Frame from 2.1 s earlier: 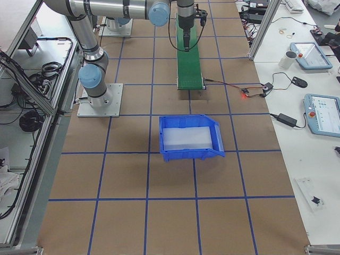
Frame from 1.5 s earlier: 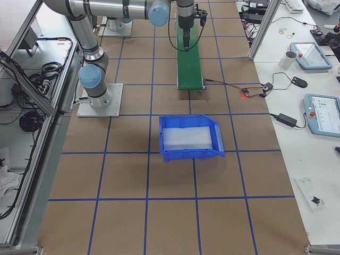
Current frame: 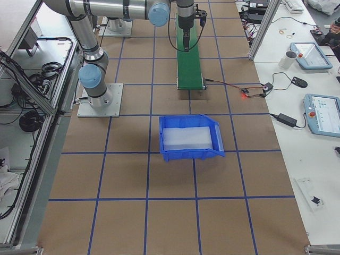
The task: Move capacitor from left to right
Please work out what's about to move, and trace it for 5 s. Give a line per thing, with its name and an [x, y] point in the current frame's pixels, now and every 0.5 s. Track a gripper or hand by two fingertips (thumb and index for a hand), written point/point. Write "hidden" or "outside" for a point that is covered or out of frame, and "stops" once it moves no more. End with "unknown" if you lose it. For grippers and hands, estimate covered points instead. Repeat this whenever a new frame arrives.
robot's left gripper: outside outside outside outside/[162, 1] outside/[161, 1] outside/[161, 1] outside/[162, 1] outside outside outside [173, 2]/[174, 5]

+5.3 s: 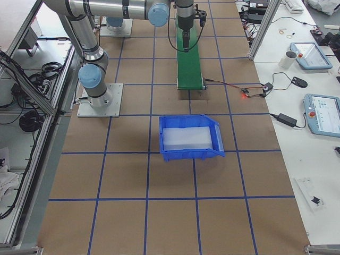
human hand on the left: outside outside outside outside outside outside outside outside [53, 49]/[54, 53] [35, 74]/[39, 76] [24, 105]/[29, 107]
human hand on the right: outside outside outside outside outside outside outside outside [62, 33]/[57, 38] [52, 55]/[47, 63] [45, 82]/[39, 92]
robot's left gripper: [174, 7]/[175, 9] [178, 14]/[179, 17] [184, 19]/[184, 22] [185, 20]/[185, 23] [183, 16]/[183, 23] outside/[196, 2] outside outside outside/[192, 2] outside/[185, 2] outside/[184, 2]
robot's right gripper: [187, 42]/[186, 52] [187, 42]/[186, 52] [187, 42]/[186, 52] [187, 42]/[186, 52] [187, 42]/[186, 52] [187, 42]/[187, 52] [186, 43]/[187, 53] [185, 45]/[187, 56] [183, 48]/[185, 59] [184, 49]/[186, 61] [186, 48]/[188, 60]

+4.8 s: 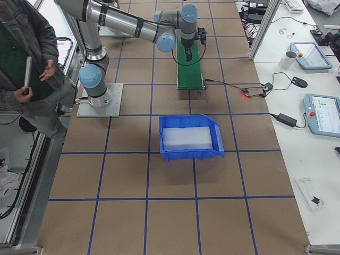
human hand on the left: [25, 88]/[30, 89] [23, 124]/[29, 127] [21, 161]/[27, 164] [16, 174]/[22, 177] [9, 170]/[15, 170] [4, 166]/[11, 166] [4, 165]/[12, 166] [6, 165]/[15, 168] [15, 171]/[22, 177] [19, 177]/[26, 182] [23, 182]/[30, 187]
human hand on the right: [46, 67]/[40, 78] [43, 98]/[37, 110] [41, 129]/[34, 142] [36, 140]/[30, 152] [30, 136]/[25, 144] [25, 132]/[22, 138] [25, 131]/[22, 136] [24, 132]/[22, 138] [14, 149]/[22, 155] [19, 153]/[26, 155] [24, 155]/[30, 154]
robot's right gripper: [186, 48]/[188, 60] [186, 48]/[188, 61] [185, 49]/[186, 62] [185, 54]/[186, 66] [186, 59]/[187, 70] [186, 61]/[187, 72] [189, 62]/[189, 73] [192, 64]/[193, 75] [193, 65]/[193, 76] [188, 71]/[188, 75] [192, 68]/[192, 72]

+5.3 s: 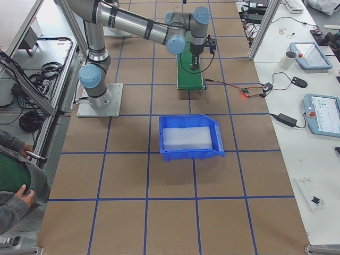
small dark capacitor: [194, 67] [190, 85] [185, 102] [182, 117] [186, 127] [189, 135] [189, 137] [194, 136] [197, 136] stops
human hand on the right: [27, 157]/[32, 153] [25, 154]/[30, 152] [24, 152]/[28, 152] stops
robot's right gripper: [193, 66]/[193, 70] [192, 76]/[192, 80] [183, 99]/[184, 103] [181, 118]/[182, 123] [186, 128]/[187, 133] [187, 132]/[188, 137] [187, 134]/[188, 140] [195, 132]/[195, 139] [197, 127]/[198, 139] [196, 112]/[198, 127] [194, 89]/[194, 104]

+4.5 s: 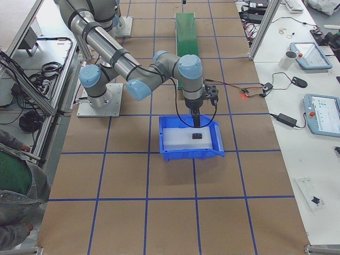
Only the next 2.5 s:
robot's right gripper: [195, 111]/[198, 126] [194, 87]/[194, 102] [194, 56]/[194, 69] [192, 45]/[192, 57] [188, 40]/[188, 51] [187, 40]/[187, 51]

